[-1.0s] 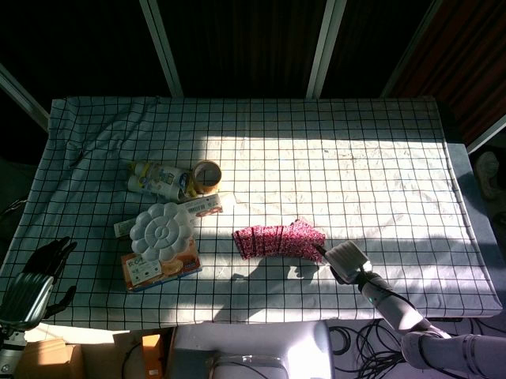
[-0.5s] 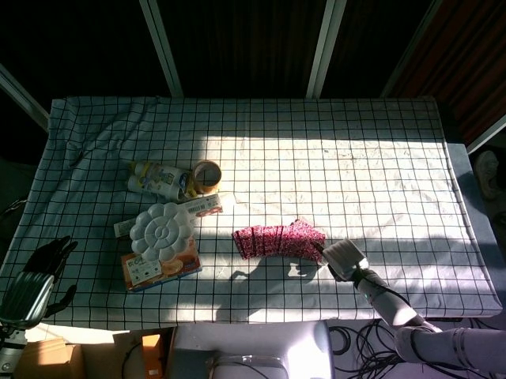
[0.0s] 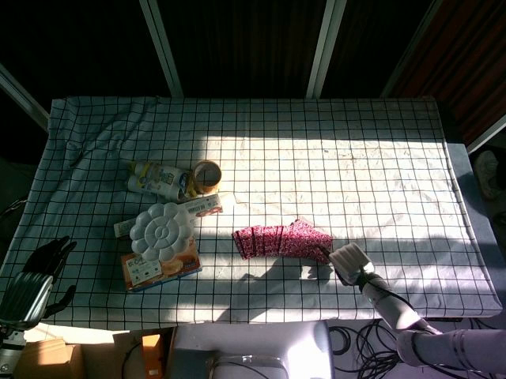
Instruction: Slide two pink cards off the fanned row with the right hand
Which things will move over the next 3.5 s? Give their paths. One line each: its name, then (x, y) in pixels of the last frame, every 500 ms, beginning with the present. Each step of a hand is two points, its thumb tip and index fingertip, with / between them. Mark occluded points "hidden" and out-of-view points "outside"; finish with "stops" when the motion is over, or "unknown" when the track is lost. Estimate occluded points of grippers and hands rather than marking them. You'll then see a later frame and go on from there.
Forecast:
pink patterned playing card: (320, 248) (346, 257) (345, 264) stops
pink patterned playing card: (308, 244) (308, 244) (308, 244) (308, 244) (315, 238) (335, 227) (352, 224) (352, 224)
right robot hand: (335, 268)/(321, 248) (361, 279)/(345, 257) (346, 268)/(328, 245) (329, 262)/(313, 243) (329, 255)/(316, 237) (348, 247)/(336, 225) (367, 243)/(356, 217) (391, 257)/(384, 217)

